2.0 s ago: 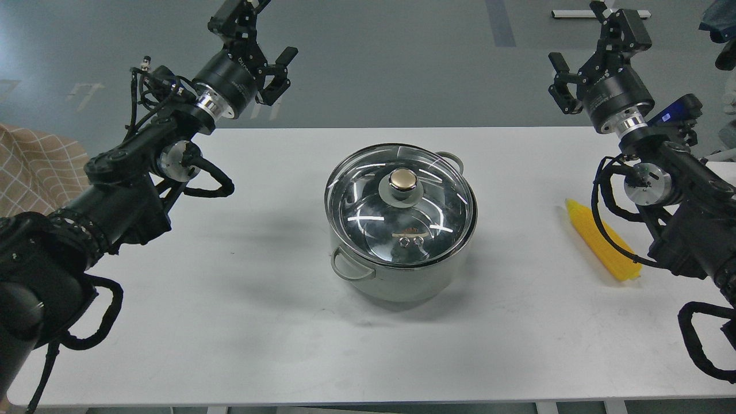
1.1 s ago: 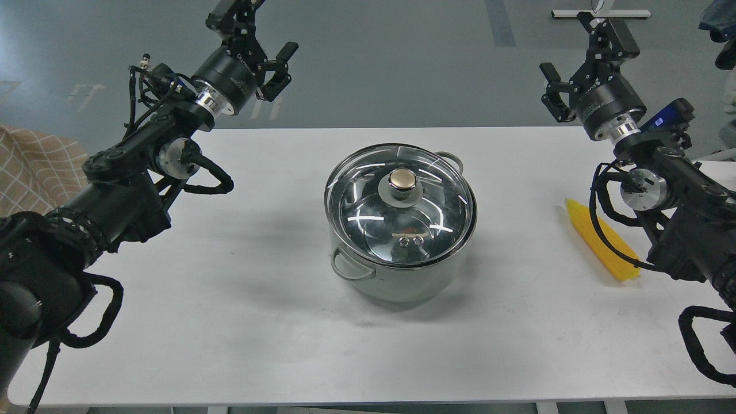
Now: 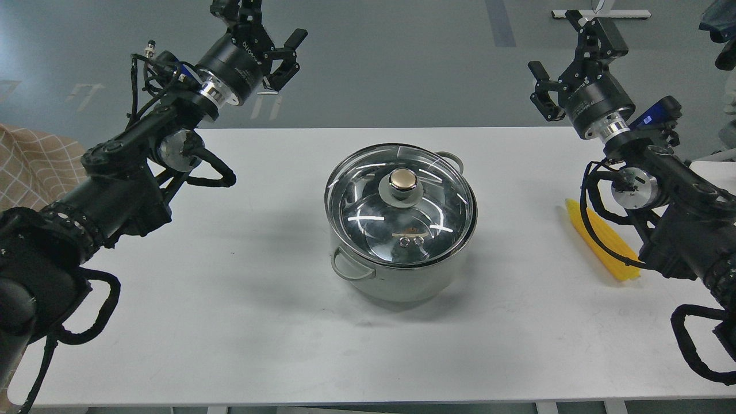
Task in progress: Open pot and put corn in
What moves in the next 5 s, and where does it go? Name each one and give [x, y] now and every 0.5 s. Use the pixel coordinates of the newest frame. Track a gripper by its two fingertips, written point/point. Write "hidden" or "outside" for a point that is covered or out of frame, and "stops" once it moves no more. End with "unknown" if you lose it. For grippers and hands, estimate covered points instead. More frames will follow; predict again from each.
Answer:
glass pot lid: [399, 205] [399, 205] [399, 205] [399, 205] [399, 205] [397, 202] [353, 143] [230, 138] [198, 194] [192, 235] [195, 250]
robot's left gripper: outside/[300, 28] outside [459, 21]/[427, 20] [438, 190]/[418, 143] [425, 192]/[408, 159] [419, 183]/[414, 172] [421, 135]/[420, 133] [242, 94]/[240, 93] [195, 164]/[191, 162] [196, 210]/[186, 204] [205, 224]/[178, 209]
robot's right gripper: [573, 14]/[535, 60] [579, 16]/[541, 63] [621, 33]/[583, 78] [624, 39]/[586, 84] [618, 45]/[581, 88] [617, 44]/[579, 88] [618, 43]/[580, 87] [620, 43]/[582, 87] [617, 45]/[580, 88] [616, 49]/[579, 93] [615, 53]/[578, 96]

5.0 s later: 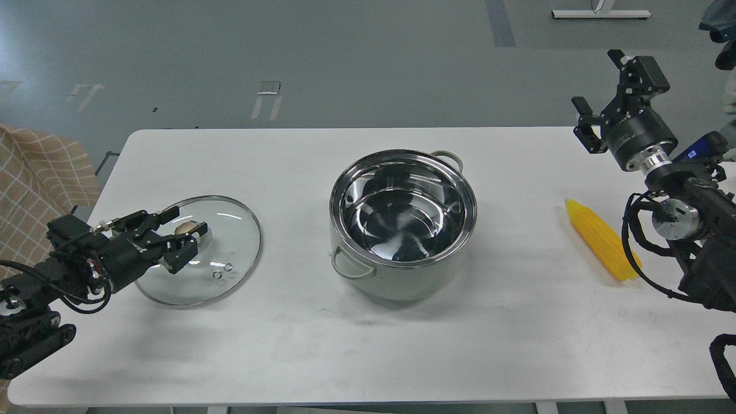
yellow corn cob: [604, 240] [604, 240] [604, 240] [604, 240] [603, 238] [606, 226] [534, 103] [437, 169] [414, 201] [406, 223] [400, 231]
robot's left gripper: [205, 224]/[178, 209] [190, 99]/[162, 100] outside outside outside stops
robot's right gripper: [615, 53]/[578, 96] [629, 31]/[600, 78] [610, 150]/[650, 152] [622, 224]/[664, 211] [600, 233]/[611, 229] [600, 221]/[602, 220] [540, 104]/[544, 102] [429, 175]/[432, 170] [406, 209]/[415, 195] [406, 221]/[423, 196] [395, 127]/[427, 104]

